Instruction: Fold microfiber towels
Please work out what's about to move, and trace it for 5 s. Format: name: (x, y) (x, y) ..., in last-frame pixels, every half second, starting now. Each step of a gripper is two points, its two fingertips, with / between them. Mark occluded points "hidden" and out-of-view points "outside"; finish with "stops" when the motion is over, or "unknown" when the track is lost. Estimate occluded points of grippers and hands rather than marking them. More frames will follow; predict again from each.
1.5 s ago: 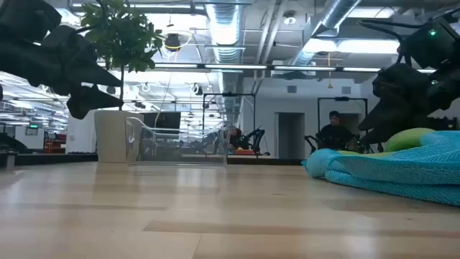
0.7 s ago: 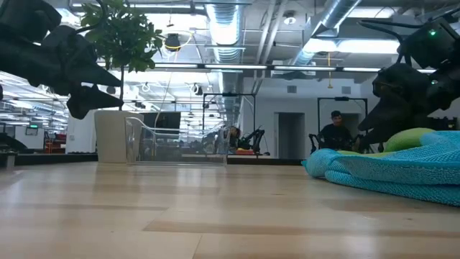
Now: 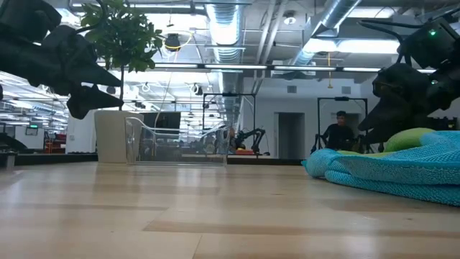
robot's left gripper: (123, 105)/(121, 87) (124, 105)/(127, 85) (124, 106)/(130, 87) (133, 42)/(123, 9) (179, 22)/outside (245, 75)/(239, 66) (262, 55)/(264, 43) stops
robot's right gripper: (359, 130)/(362, 143) (353, 131)/(361, 144) (350, 128)/(362, 145) (341, 11)/(333, 40) outside/(354, 20) outside outside outside outside outside outside

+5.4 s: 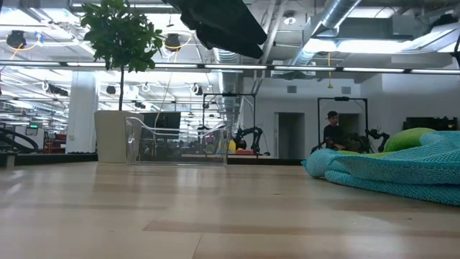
robot's left gripper: (262, 55)/(263, 43) (262, 56)/(264, 43) (271, 45)/(274, 25) (275, 49)/(278, 28) (275, 50)/(279, 29) (276, 48)/(280, 25) (291, 59)/(290, 34) (312, 120)/(308, 117) (311, 153)/(308, 156) (310, 160)/(308, 162) (308, 167)/(307, 167)

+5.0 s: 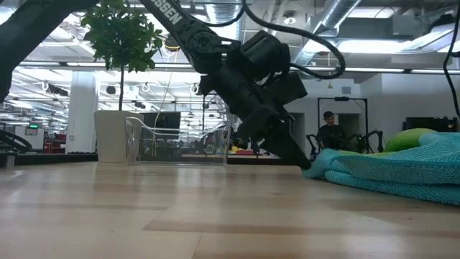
blue microfiber towel: (406, 170) (374, 144) (293, 126) (239, 129) (196, 134) (198, 145) (201, 146) (201, 146) (199, 148) (195, 155) (195, 161)
robot's left gripper: (308, 167)/(307, 167) (265, 91)/(265, 91) (157, 6)/(157, 6) outside (89, 33)/(89, 33) (94, 75)/(94, 75) (90, 67)/(90, 67) (55, 72)/(55, 72) (44, 79)/(44, 79) (28, 73)/(28, 73) (22, 75)/(22, 75)
robot's right gripper: outside (457, 23)/(457, 24) outside outside (311, 57)/(312, 57) (311, 70)/(311, 70) (324, 79)/(324, 79) (347, 87)/(347, 87) (371, 78)/(371, 79) (385, 126)/(385, 126) (397, 125)/(396, 125)

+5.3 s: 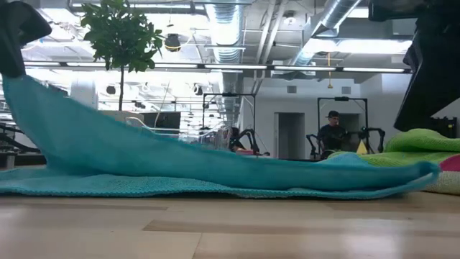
blue microfiber towel: (194, 165) (212, 178) (212, 178) (212, 179) (212, 179) (212, 175) (200, 165) (181, 166) (162, 167) (150, 167) (142, 170)
robot's left gripper: (17, 77)/(14, 75) (57, 66)/(39, 59) (102, 77)/(85, 69) (95, 110)/(78, 106) (95, 110)/(78, 106) (99, 107)/(82, 102) (99, 107)/(83, 101) (100, 106)/(83, 101) (102, 104)/(86, 99) (103, 104)/(88, 99) (105, 102)/(90, 96)
robot's right gripper: (407, 129)/(405, 129) (373, 117)/(372, 117) (346, 126)/(345, 126) (348, 151)/(345, 148) (349, 166)/(348, 165) (321, 137)/(321, 137) (254, 101)/(254, 102) (221, 103)/(221, 104) (200, 93)/(201, 94) (179, 112)/(180, 114) (173, 108)/(175, 112)

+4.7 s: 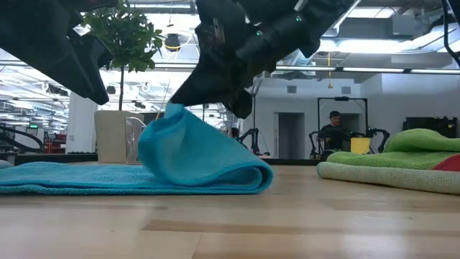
blue microfiber towel: (147, 166) (139, 173) (138, 176) (138, 178) (140, 178) (140, 178) (140, 178) (140, 178) (137, 174) (122, 153) (145, 158)
robot's left gripper: (105, 103)/(89, 97) (105, 102)/(90, 96) (102, 100)/(87, 94) (85, 95)/(80, 92) (63, 138)/(62, 139) (46, 140)/(35, 138) (40, 164)/(31, 163) (46, 178)/(39, 181) (67, 142)/(67, 142) (132, 88)/(132, 88) (164, 84)/(164, 84)
robot's right gripper: (174, 105)/(176, 107) (171, 105)/(176, 115) (147, 105)/(157, 116) (146, 173)/(153, 177) (137, 112)/(144, 119) (143, 124)/(150, 130) (146, 129)/(153, 135) (149, 134)/(157, 140) (164, 140)/(171, 145) (176, 177)/(182, 178) (181, 147)/(187, 151)

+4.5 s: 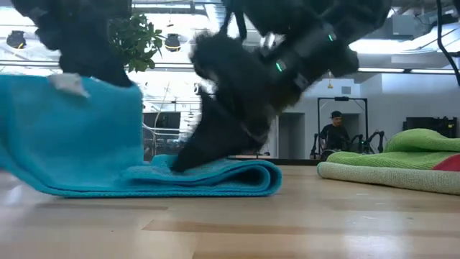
blue microfiber towel: (122, 153) (145, 158) (169, 164) (192, 169) (199, 170) (200, 169) (198, 173) (207, 173) (203, 174) (209, 177) (215, 177)
robot's left gripper: (132, 88)/(132, 88) (164, 84)/(164, 84) (194, 94)/(194, 94) (217, 121)/(217, 121) (229, 114)/(230, 114) (238, 106)/(240, 100) (230, 101)/(235, 80) (190, 119)/(193, 107) (190, 128)/(192, 120) (188, 119)/(189, 110) (187, 117)/(188, 109)
robot's right gripper: (176, 177)/(182, 178) (181, 147)/(187, 151) (234, 159)/(239, 159) (249, 162)/(253, 161) (255, 164)/(259, 162) (266, 105)/(270, 107) (239, 110)/(245, 110) (257, 173)/(263, 173) (222, 101)/(228, 107) (239, 188)/(243, 190) (271, 119)/(274, 123)

